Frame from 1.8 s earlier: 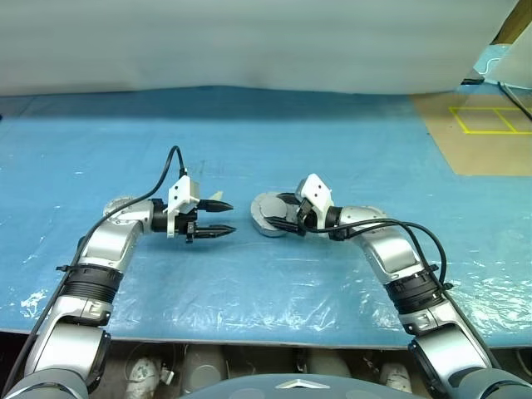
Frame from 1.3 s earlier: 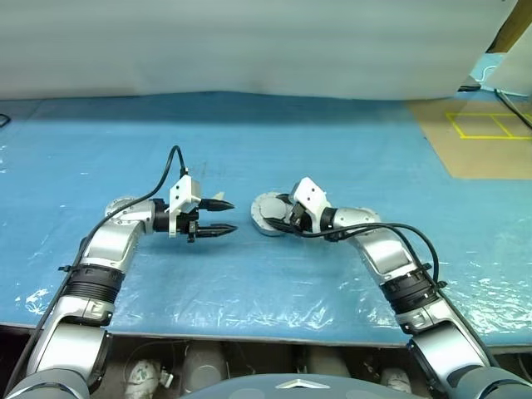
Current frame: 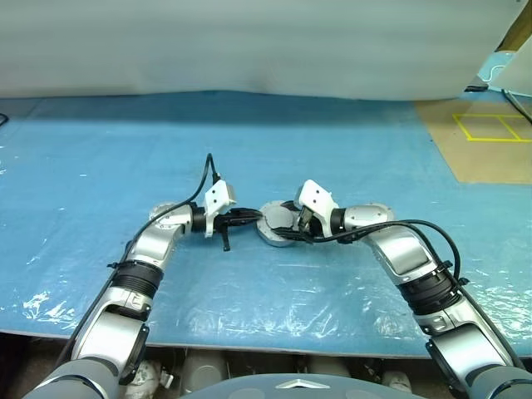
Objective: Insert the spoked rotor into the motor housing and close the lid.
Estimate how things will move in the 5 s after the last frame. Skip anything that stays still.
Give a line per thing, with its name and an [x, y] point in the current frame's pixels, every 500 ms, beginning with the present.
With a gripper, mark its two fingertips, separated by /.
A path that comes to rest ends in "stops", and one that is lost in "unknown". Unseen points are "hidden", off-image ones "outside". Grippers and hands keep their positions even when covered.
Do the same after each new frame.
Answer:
round silver lid: [278, 219] [278, 220] [279, 220] [281, 220] [282, 219] [283, 219] [279, 219] [274, 221] [265, 226] [262, 203] [254, 169]
round silver motor housing: [279, 225] [279, 226] [280, 226] [281, 226] [282, 225] [283, 225] [281, 223] [275, 224] [268, 229] [265, 205] [256, 172]
left gripper: [261, 214]/[263, 216] [264, 211]/[266, 212] [267, 209]/[268, 209] [268, 208]/[270, 207] [269, 209]/[271, 207] [269, 209]/[271, 207] [268, 206]/[270, 205] [258, 213]/[260, 213] [249, 215]/[252, 215] [229, 201]/[233, 196] [216, 185]/[220, 177]
right gripper: [271, 229]/[280, 204] [271, 231]/[280, 204] [270, 219]/[285, 195] [278, 217]/[292, 205] [293, 229]/[298, 233] [286, 220]/[291, 228] [291, 219]/[294, 226] [288, 217]/[292, 223] [279, 219]/[285, 225] [278, 195]/[282, 203] [271, 162]/[274, 172]

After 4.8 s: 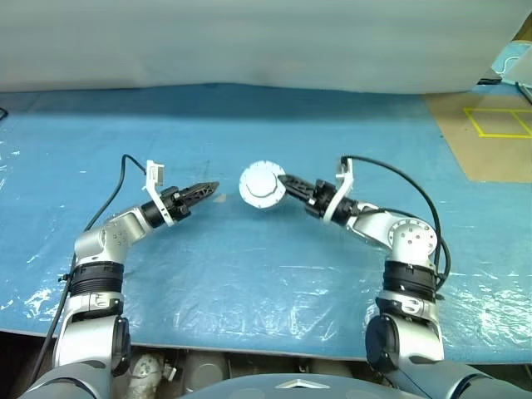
round silver lid: [261, 184] [247, 154] [246, 154] [248, 158] [250, 158] [241, 151] [188, 142] [149, 157] [148, 164] stops
round silver motor housing: [263, 186] [248, 159] [247, 159] [249, 162] [251, 162] [242, 155] [189, 146] [149, 161] [149, 169] stops
left gripper: [214, 190]/[219, 183] [221, 177]/[225, 169] [239, 166]/[246, 155] [254, 157]/[260, 144] [257, 158]/[262, 146] [247, 151]/[251, 139] [193, 141]/[193, 130] [153, 156]/[151, 144] [146, 164]/[141, 146] [97, 144]/[91, 126] [152, 114]/[179, 113]
right gripper: [278, 176]/[281, 185] [264, 147]/[267, 158] [263, 146]/[266, 157] [264, 149]/[267, 160] [265, 147]/[268, 158] [265, 144]/[267, 155] [258, 149]/[261, 157] [256, 157]/[259, 164] [254, 166]/[258, 171] [256, 163]/[259, 168] [287, 135]/[301, 139]

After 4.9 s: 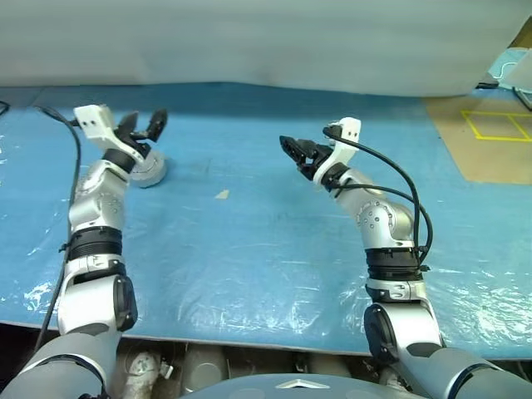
left gripper: [136, 112]/[165, 110] [213, 121]/[239, 124] [218, 150]/[247, 150] [213, 146]/[242, 145] [210, 147]/[239, 146] [208, 146]/[238, 146] [206, 146]/[236, 145] [206, 143]/[236, 142] [204, 141]/[234, 139] [204, 139]/[234, 137] [181, 148]/[212, 146]
right gripper: [279, 136]/[291, 140] [318, 131]/[342, 133] [332, 170]/[363, 172] [335, 164]/[367, 165] [338, 159]/[371, 160] [337, 152]/[369, 153] [335, 145]/[367, 146] [336, 143]/[369, 144] [340, 145]/[372, 146] [342, 145]/[374, 145] [339, 158]/[372, 158]

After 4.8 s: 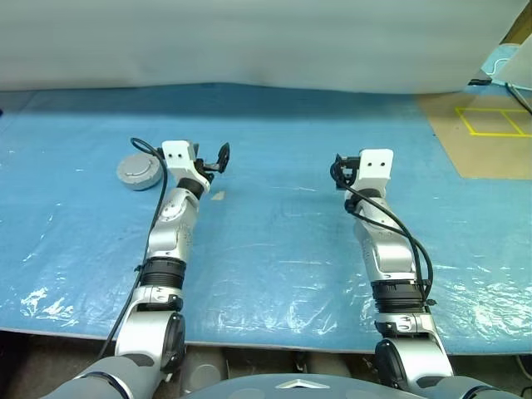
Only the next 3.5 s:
left gripper: [198, 144]/[228, 142] [155, 154]/[188, 152] [152, 161]/[186, 160] [155, 157]/[189, 155] [160, 155]/[194, 154] stops
right gripper: [338, 154]/[370, 154] [342, 164]/[374, 164] [347, 164]/[380, 164] [346, 158]/[378, 158] [343, 157]/[375, 157] [340, 160]/[372, 160] stops

